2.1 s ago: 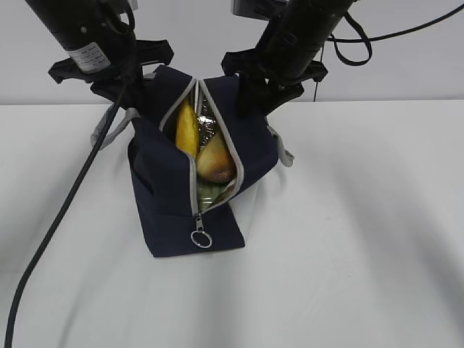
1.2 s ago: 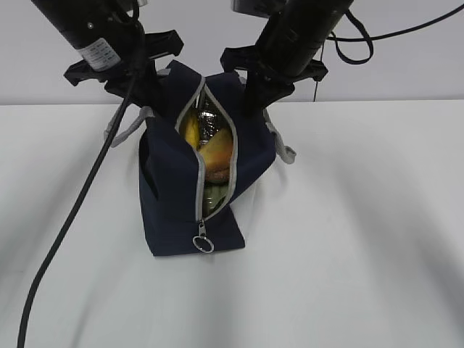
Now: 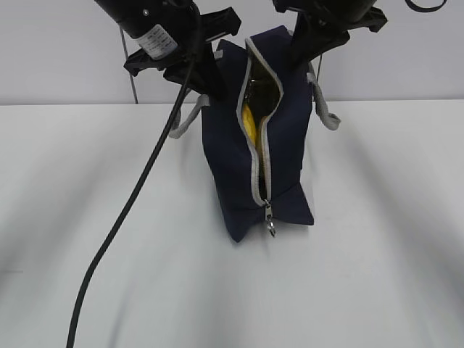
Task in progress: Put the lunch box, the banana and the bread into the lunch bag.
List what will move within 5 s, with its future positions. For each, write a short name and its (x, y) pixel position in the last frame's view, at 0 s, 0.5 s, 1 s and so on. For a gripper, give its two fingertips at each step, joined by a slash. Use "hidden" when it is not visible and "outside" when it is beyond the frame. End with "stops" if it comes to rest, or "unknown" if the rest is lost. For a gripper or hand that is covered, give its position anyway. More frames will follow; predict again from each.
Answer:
navy lunch bag: (257, 132) (269, 153) (272, 154) (275, 155) stops
yellow banana: (250, 129) (259, 127) (260, 126) (264, 132) stops
golden bread roll: (264, 147) (278, 145) (280, 145) (285, 147) stops
robot's left gripper: (223, 94)/(223, 94) (228, 104)/(228, 104) (214, 109)/(234, 104) (201, 94)/(235, 85) (184, 75)/(215, 69) (152, 87)/(185, 81) (110, 119)/(143, 118) (108, 136)/(138, 138) stops
robot's right gripper: (290, 63)/(290, 63) (295, 92)/(295, 92) (278, 98)/(302, 99) (280, 70)/(313, 73) (296, 43)/(333, 47) (344, 99)/(383, 96) (387, 213)/(422, 199) (381, 256)/(397, 244) (323, 270)/(332, 259) (314, 252)/(324, 244) (316, 274)/(328, 253)

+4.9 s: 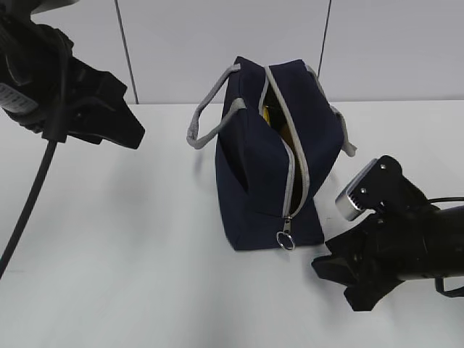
robot's right gripper: (317, 271)/(329, 253) (300, 283)/(310, 259) (286, 280)/(294, 258) (284, 271)/(290, 256) (284, 270)/(290, 256) (282, 264)/(289, 251) (285, 257)/(285, 257) (288, 255)/(288, 255) (300, 259)/(300, 259) (303, 238)/(303, 238) (303, 221)/(303, 221)

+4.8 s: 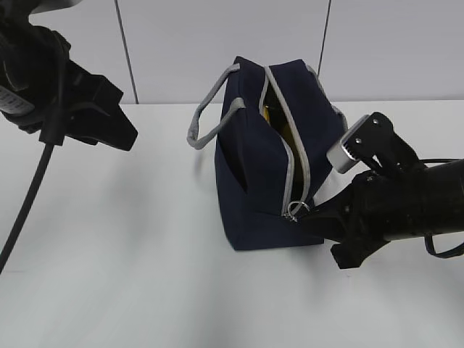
navy lunch bag: (276, 155) (274, 150) (270, 143) (267, 140) (262, 130) (262, 131) (262, 137) (261, 141) (259, 141) (262, 141) (264, 143)
yellow banana: (265, 132) (264, 126) (261, 115) (258, 112) hidden hidden hidden hidden hidden hidden hidden
robot's left gripper: (103, 137)/(130, 141) (104, 136)/(130, 139) (105, 133)/(131, 137) (105, 132)/(131, 136) (105, 132)/(131, 136) (147, 106)/(170, 110) (214, 114)/(233, 117) (219, 130)/(238, 133) (231, 138)/(232, 138) (235, 140)/(235, 140) (236, 148)/(236, 148)
robot's right gripper: (302, 228)/(302, 228) (302, 211)/(302, 211) (289, 162)/(289, 162) (279, 129)/(279, 129) (275, 69)/(275, 69) (276, 63)/(276, 63) (266, 80)/(266, 80) (265, 81)/(265, 81) (265, 81)/(265, 81) (266, 41)/(266, 41) (264, 52)/(264, 52)

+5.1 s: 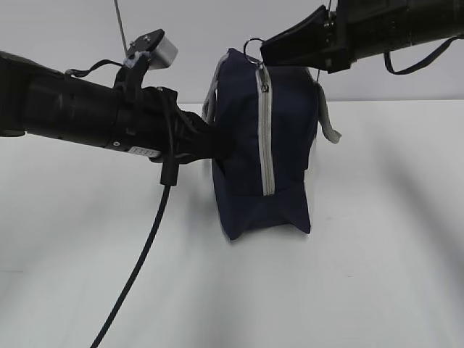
navy lunch bag: (265, 144) (263, 148) (262, 151) (262, 154) (263, 152) (263, 158) (264, 167) (265, 174) (268, 174) (266, 176) (265, 177)
robot's left gripper: (236, 149)/(236, 149) (235, 158)/(236, 158) (236, 168)/(236, 168) (234, 170)/(235, 171) (233, 170)/(233, 170) (238, 184)/(238, 185) (232, 209)/(232, 209) (236, 206)/(236, 207) (220, 141)/(237, 134) (201, 106)/(220, 91) (203, 90)/(223, 73)
robot's right gripper: (263, 53)/(263, 53) (259, 59)/(259, 59) (258, 61)/(258, 61) (250, 55)/(250, 55) (260, 47)/(260, 47) (270, 27)/(270, 27) (274, 46)/(274, 46) (284, 50)/(284, 50) (285, 47)/(285, 47) (283, 50)/(283, 50) (267, 52)/(267, 52)

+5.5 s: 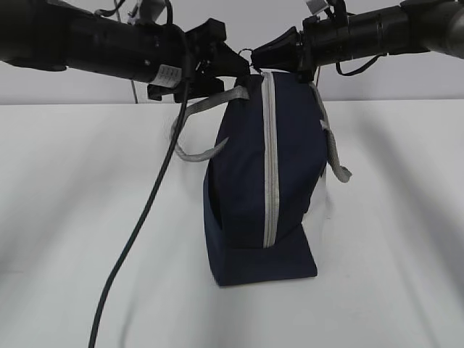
navy lunch bag: (265, 178) (268, 178) (268, 179) (266, 180) (266, 179) (267, 179) (266, 181) (265, 187) (266, 191) (269, 190) (271, 188)
robot's left gripper: (229, 86)/(249, 70) (244, 86)/(253, 80) (248, 85)/(248, 85) (249, 91)/(250, 90) (251, 92)/(251, 92) (255, 84)/(256, 83) (255, 86)/(256, 85) (253, 92)/(254, 91) (258, 93)/(259, 93) (256, 84)/(257, 84) (243, 81)/(266, 75)
robot's right gripper: (253, 59)/(253, 59) (254, 61)/(254, 61) (277, 63)/(277, 63) (280, 73)/(280, 73) (276, 86)/(276, 86) (271, 73)/(271, 73) (269, 86)/(269, 86) (253, 104)/(253, 104) (254, 117)/(254, 117) (254, 122)/(254, 122) (262, 93)/(268, 86)

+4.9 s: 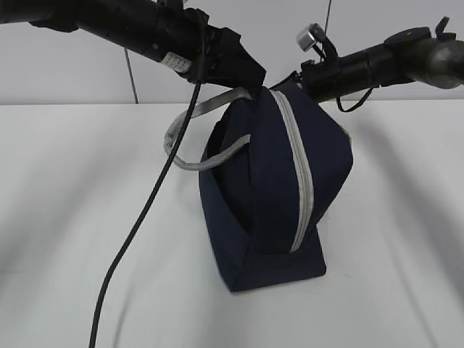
robot's left gripper: (250, 82)/(264, 79) (199, 68)/(224, 59) (133, 84)/(166, 81) (61, 72)/(101, 73) (3, 66)/(45, 67) outside outside outside stops
robot's right gripper: (259, 106)/(262, 101) (276, 41)/(288, 51) (306, 35)/(326, 51) (330, 21)/(357, 36) (386, 68)/(425, 77) outside outside outside stops

